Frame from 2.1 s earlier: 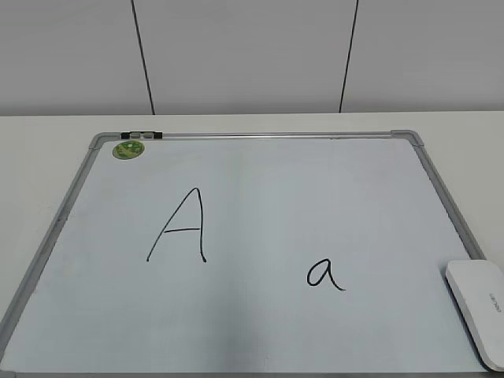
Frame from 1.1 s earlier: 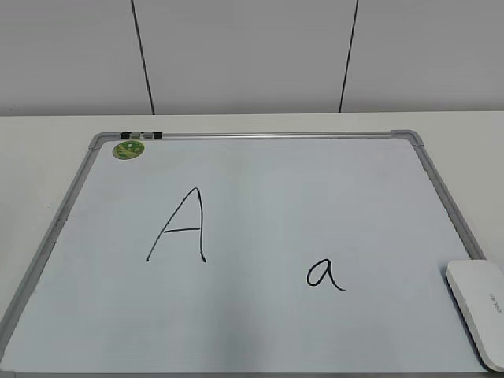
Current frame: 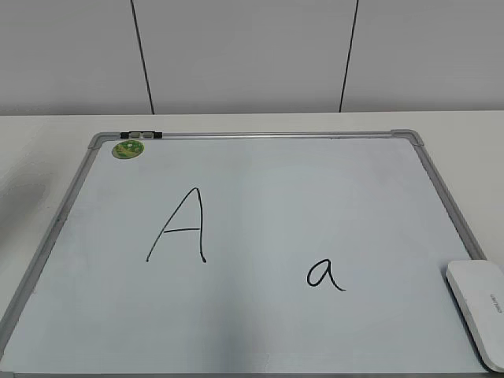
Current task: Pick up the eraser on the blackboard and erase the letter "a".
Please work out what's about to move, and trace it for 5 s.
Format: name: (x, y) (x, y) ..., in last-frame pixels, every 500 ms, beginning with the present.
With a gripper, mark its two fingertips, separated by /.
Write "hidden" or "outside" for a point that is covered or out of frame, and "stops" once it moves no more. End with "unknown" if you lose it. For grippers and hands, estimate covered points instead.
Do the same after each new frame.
robot's left gripper: outside/(19, 151) (33, 165)/(58, 164) (52, 201)/(75, 201) (59, 215)/(81, 214) (74, 214)/(76, 214) (74, 214)/(77, 214) (73, 214)/(77, 214) (73, 214)/(78, 214) stops
robot's right gripper: outside outside outside outside outside outside outside (484, 297)/outside (462, 297)/outside (461, 310)/outside (462, 307)/outside

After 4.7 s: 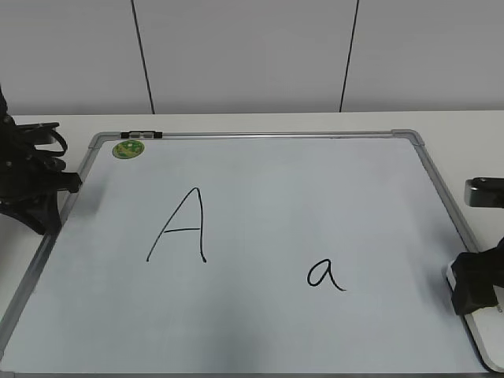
white board eraser: (489, 313) (489, 313) (489, 313) (489, 313) (489, 312) (484, 292) (426, 263) (371, 264) (359, 268) (315, 289) (286, 278)
robot's right gripper: (461, 310)/outside (462, 307)/outside (461, 315)/outside (463, 318)/outside (463, 319)/outside (462, 297)/outside (393, 262)/(433, 254) (343, 267)/(378, 256) (331, 274)/(364, 261) (281, 300)/(315, 282) (252, 284)/(288, 266)

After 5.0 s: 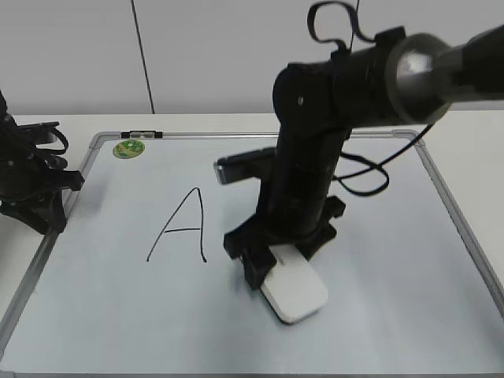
white board eraser: (286, 278) (388, 207) (424, 195) (434, 204) (438, 207) stops
robot's left gripper: (75, 214)/(88, 213) (75, 214)/(88, 213) (75, 214)/(88, 213) (75, 214)/(88, 213) (76, 214)/(89, 213) (76, 214)/(89, 213) (76, 208)/(92, 206) (47, 169)/(94, 167) (29, 149)/(72, 148) outside outside
robot's right gripper: (252, 284)/(288, 266) (357, 193)/(394, 185) (415, 201)/(453, 197) (406, 210)/(442, 209) (413, 209)/(450, 209) (414, 210)/(453, 208) (410, 184)/(454, 183) (420, 149)/(466, 147) (433, 103)/(480, 107) (448, 110)/(499, 117) outside

